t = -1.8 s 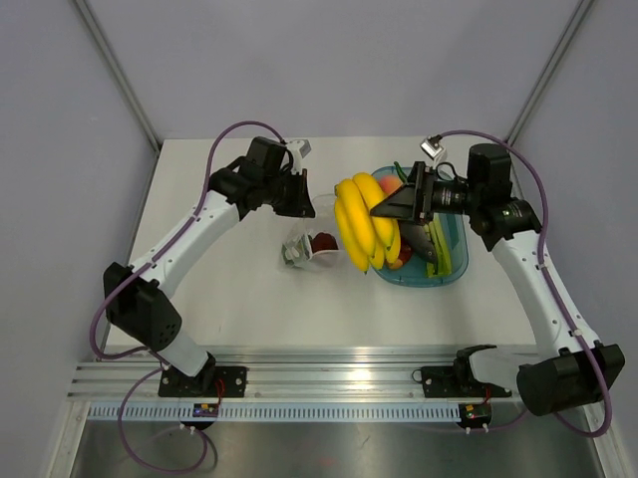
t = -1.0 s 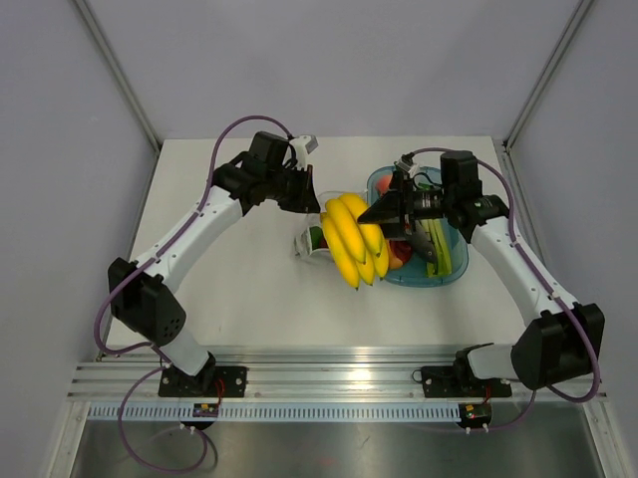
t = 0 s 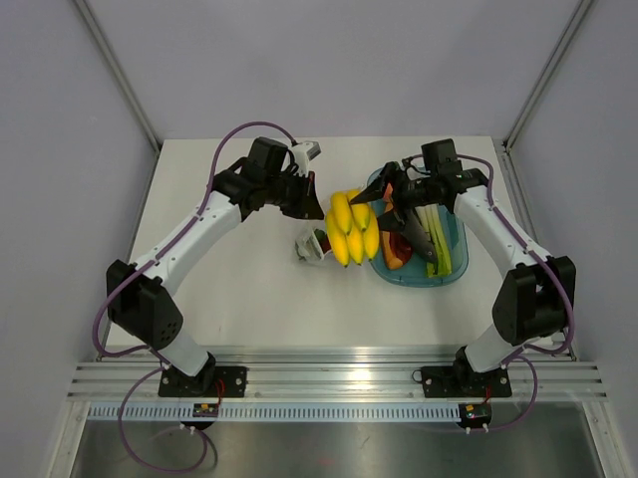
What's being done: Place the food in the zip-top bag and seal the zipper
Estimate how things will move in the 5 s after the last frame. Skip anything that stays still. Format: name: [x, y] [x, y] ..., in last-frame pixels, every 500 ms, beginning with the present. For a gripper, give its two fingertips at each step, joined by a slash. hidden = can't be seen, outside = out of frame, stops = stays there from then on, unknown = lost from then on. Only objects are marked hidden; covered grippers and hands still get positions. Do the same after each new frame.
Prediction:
yellow banana bunch: [351, 227] [336, 245] [338, 244] [340, 242] [339, 240] [338, 243] [333, 244] [325, 243] [330, 237] [327, 228] [316, 230]
clear zip-top bag: [323, 237] [328, 242] [323, 240] [318, 238] [315, 237] [316, 238] [311, 237] [305, 235] [314, 239] [328, 233] [312, 234]
dark red fruit: [329, 245] [323, 250] [316, 249] [310, 247] [308, 246] [308, 247] [305, 246] [300, 244] [314, 255] [341, 253] [322, 250]
green leafy vegetable: [310, 245] [303, 245] [295, 242] [287, 240] [283, 240] [283, 240] [280, 238] [276, 235] [289, 257] [314, 265] [292, 258]
robot's left gripper: [324, 216]/[324, 216] [325, 217]/[325, 217] [325, 217]/[325, 217] [324, 220]/[324, 220] [323, 219]/[323, 219] [322, 219]/[322, 219] [323, 219]/[323, 219] [321, 217]/[321, 217] [315, 209]/[315, 209] [309, 209]/[309, 209] [302, 213]/[302, 213]
robot's right gripper: [352, 204]/[365, 226] [352, 198]/[368, 226] [364, 227]/[382, 236] [369, 263]/[386, 272] [370, 258]/[381, 266] [370, 262]/[384, 274] [351, 261]/[363, 270] [337, 257]/[347, 263] [341, 260]/[351, 266] [350, 233]/[350, 233] [345, 241]/[345, 241]

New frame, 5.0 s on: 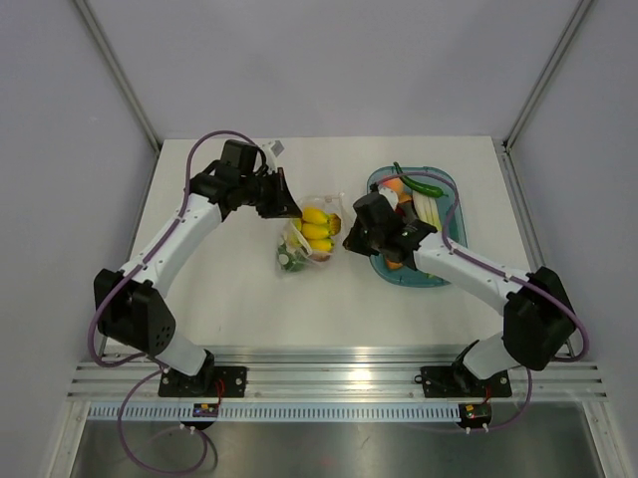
yellow banana bunch: [315, 230] [323, 235] [321, 228] [319, 209] [321, 224] [319, 241] [315, 237] [306, 228] [306, 229] [316, 234] [320, 234]
clear zip-top bag: [311, 234] [324, 242] [323, 229] [320, 210] [322, 228] [318, 243] [314, 239] [305, 228] [304, 229] [317, 234] [322, 236]
dark red fruit: [320, 250] [346, 253] [341, 243] [337, 220] [339, 241] [334, 262] [331, 255] [322, 241] [321, 239] [331, 247] [336, 252]
green leafy vegetable: [290, 257] [322, 269] [315, 261] [309, 246] [310, 260] [304, 271] [299, 262] [286, 243] [288, 246] [302, 263] [310, 269]
robot's left gripper: [302, 214]/[302, 214] [304, 223]/[304, 223] [302, 196]/[302, 196] [308, 195]/[308, 195] [312, 221]/[312, 221] [313, 213]/[313, 213] stops
robot's right gripper: [346, 242]/[346, 242] [338, 232]/[338, 232] [343, 209]/[343, 209] [339, 220]/[339, 220] [351, 244]/[351, 244] [345, 221]/[359, 223] [326, 249]/[339, 247] [315, 242]/[315, 242] [304, 237]/[318, 237] [354, 226]/[377, 232] [351, 240]/[352, 241]

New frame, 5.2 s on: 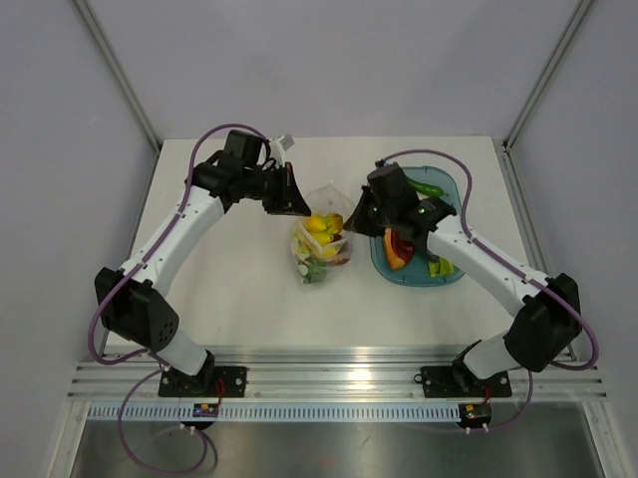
yellow banana bunch: [321, 234] [321, 203] [307, 224] [311, 230] [313, 230] [308, 208] [299, 217] [302, 231] [304, 230] [301, 219] [291, 205]
clear zip-top bag: [323, 236] [329, 201] [312, 227] [317, 233] [318, 233] [311, 210] [301, 221] [301, 236] [303, 237] [301, 228] [292, 213]
dark red fruit: [338, 253] [358, 219] [333, 241] [338, 247] [339, 249] [325, 231] [312, 234] [311, 249] [310, 251] [308, 245] [298, 231]
green leafy vegetable: [312, 270] [336, 239] [309, 260] [316, 266] [316, 267] [294, 240] [279, 237] [278, 248] [276, 250] [273, 245] [263, 228]
robot's left gripper: [310, 212]/[310, 212] [301, 189]/[308, 187] [261, 205]/[274, 204] [282, 234]/[299, 228] [293, 227]/[297, 225] [298, 142]/[298, 142] [282, 248]/[282, 248] [283, 232]/[283, 232] [284, 229]/[284, 229] [278, 187]/[278, 187] [269, 219]/[269, 219]
robot's right gripper: [346, 226]/[346, 226] [331, 218]/[331, 218] [326, 223]/[326, 223] [329, 223]/[329, 223] [330, 224]/[330, 224] [315, 178]/[315, 178] [320, 264]/[334, 266] [325, 228]/[346, 229] [338, 229]/[356, 230] [338, 182]/[338, 182] [345, 236]/[345, 236]

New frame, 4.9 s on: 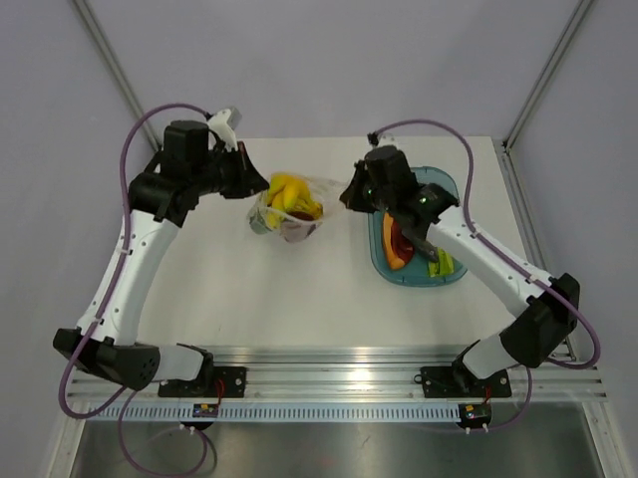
yellow banana bunch: [290, 198] [295, 223] [311, 229] [320, 234] [322, 236] [325, 242] [326, 248] [326, 248] [328, 249] [335, 250] [338, 255]
clear zip-top bag: [291, 207] [295, 231] [307, 233] [310, 233] [311, 233] [313, 235] [314, 241] [314, 241] [318, 242] [328, 244] [330, 248]
dark red fruit: [297, 225] [300, 250] [311, 258] [314, 260] [315, 261] [309, 263] [308, 267] [308, 267] [311, 267] [318, 268] [317, 269]
green leafy vegetable: [261, 221] [269, 247] [283, 253] [285, 254] hidden hidden hidden hidden hidden hidden hidden
robot's left gripper: [268, 185]/[268, 185] [252, 216]/[271, 214] [279, 222]/[297, 231] [311, 227]/[324, 245] [324, 248]/[326, 251] [315, 251]/[315, 251] [316, 253]/[316, 253] [317, 254]/[317, 254] [317, 255]/[317, 255] [302, 219]/[314, 241] [337, 212]/[338, 232]
robot's right gripper: [344, 197]/[344, 197] [337, 234]/[337, 234] [334, 225]/[334, 225] [335, 228]/[335, 228] [333, 228]/[333, 228] [354, 222]/[378, 220] [353, 253]/[368, 240] [341, 242]/[351, 232] [342, 232]/[342, 232] [351, 227]/[351, 227] [355, 235]/[355, 235]

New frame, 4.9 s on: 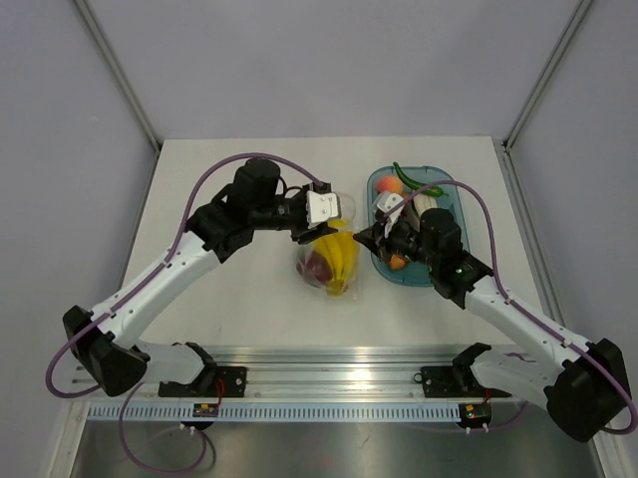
yellow banana bunch: [338, 255] [340, 257] [338, 256] [339, 257] [339, 258] [339, 258] [340, 260] [308, 237] [312, 244] [315, 249] [318, 252]
clear zip-top bag: [330, 248] [332, 250] [332, 250] [332, 250] [332, 251] [331, 251] [331, 254] [308, 240] [310, 241] [310, 247] [311, 250]
green leafy vegetable: hidden hidden hidden hidden hidden hidden [306, 265] [277, 253] [286, 267] stops
robot's left gripper: [336, 209]/[338, 229] [335, 214]/[336, 235] [291, 171]/[302, 182] [310, 179]/[321, 194] [328, 183]/[334, 201] [335, 189]/[337, 198] [326, 215]/[326, 215] [290, 221]/[290, 221] [277, 208]/[287, 225] [332, 196]/[336, 213] [350, 202]/[350, 212]
robot's right gripper: [354, 235]/[354, 235] [360, 240]/[360, 240] [360, 240]/[360, 240] [360, 242]/[360, 242] [360, 245]/[360, 245] [360, 246]/[360, 246] [360, 245]/[360, 245] [355, 226]/[355, 226] [341, 216]/[341, 216] [341, 220]/[341, 220] [343, 221]/[343, 221]

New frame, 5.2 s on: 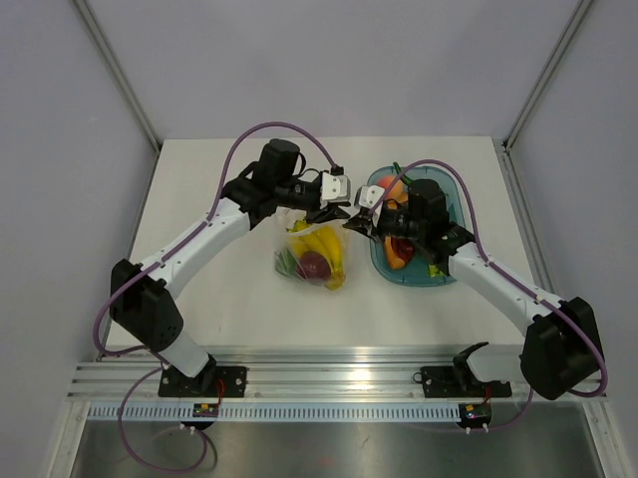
yellow banana bunch: [319, 252] [319, 252] [319, 252] [319, 252] [319, 250] [321, 250] [324, 251] [325, 243] [318, 223] [307, 211] [299, 213]
clear zip-top bag: [311, 250] [311, 250] [311, 250] [311, 250] [312, 249] [314, 251] [322, 251] [322, 243] [317, 222] [308, 210] [300, 216]
dark red fruit: [313, 266] [313, 266] [313, 266] [314, 266] [318, 265] [325, 264] [330, 260] [333, 252] [328, 232] [320, 220] [315, 225]
green leafy vegetable: [287, 263] [287, 263] [287, 263] [287, 263] [288, 267] [293, 273] [299, 274] [302, 266] [298, 248] [288, 229] [276, 219]
robot's left gripper: [350, 207]/[350, 216] [336, 207]/[336, 220] [343, 214]/[342, 227] [346, 220]/[346, 223] [345, 220]/[345, 221] [325, 224]/[325, 225] [296, 230]/[297, 231] [271, 226]/[272, 227] [260, 215]/[260, 216] [243, 175]/[258, 188] [229, 180]/[259, 200]
robot's right gripper: [344, 223]/[344, 223] [344, 223]/[344, 223] [344, 223]/[344, 223] [344, 222]/[344, 222] [348, 219]/[348, 219] [355, 217]/[355, 217] [363, 210]/[363, 210] [374, 204]/[374, 204] [365, 192]/[365, 192] [338, 168]/[346, 160] [367, 178]/[402, 170]

